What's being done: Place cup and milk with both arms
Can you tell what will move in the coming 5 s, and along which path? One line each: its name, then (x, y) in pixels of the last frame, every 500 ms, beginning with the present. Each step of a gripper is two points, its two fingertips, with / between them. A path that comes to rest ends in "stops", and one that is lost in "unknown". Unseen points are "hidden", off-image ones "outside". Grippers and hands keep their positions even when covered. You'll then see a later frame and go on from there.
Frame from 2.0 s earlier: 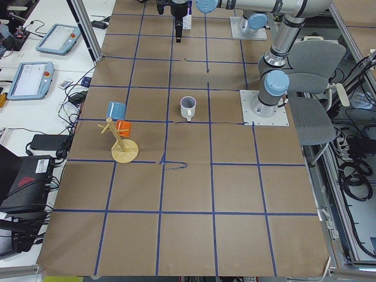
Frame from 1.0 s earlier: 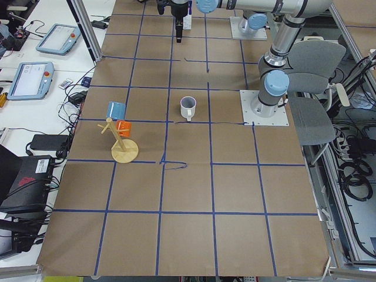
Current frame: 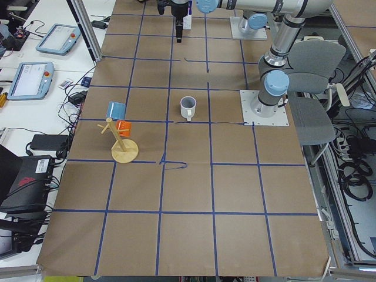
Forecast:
white mug: (188, 108) (188, 108) (188, 108) (188, 108) (188, 108) (188, 108) (186, 107) (182, 100) (179, 80) (182, 59) (185, 54)
robot's left gripper: (179, 43)/(179, 31) (179, 43)/(179, 31) (179, 44)/(179, 33) (184, 60)/(185, 48) (190, 92)/(192, 80) (190, 101)/(193, 90) (190, 101)/(192, 96) (184, 95)/(185, 95) (180, 71)/(180, 71) (183, 50)/(183, 50) (189, 46)/(189, 46)
robot's right gripper: outside outside outside outside outside outside outside (185, 2)/outside (186, 5)/outside stops

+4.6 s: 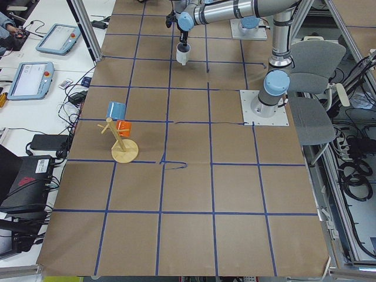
white mug: (183, 53) (186, 54) (190, 55) stops
blue and white milk carton: hidden hidden hidden hidden hidden (185, 24) (185, 31) (186, 36) (187, 37) stops
robot's left gripper: (185, 47)/(185, 47) (190, 47)/(190, 47) (191, 49)/(192, 47) (183, 42)/(184, 33) (176, 39)/(175, 27) (177, 43)/(174, 31) (179, 46)/(176, 34) stops
robot's right gripper: (185, 6)/outside (186, 6)/(186, 1) (187, 6)/(187, 2) (187, 5)/(187, 2) (185, 5)/(185, 3) (186, 15)/(186, 13) (186, 23)/(186, 21) (187, 29)/(187, 26) (188, 30)/(189, 27) (189, 31)/(190, 28) (188, 31)/(189, 25)

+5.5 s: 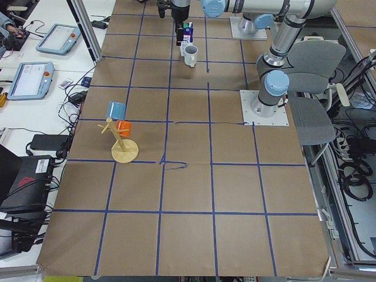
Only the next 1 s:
robot's right gripper: (184, 22)/(185, 14) (182, 0)/outside outside

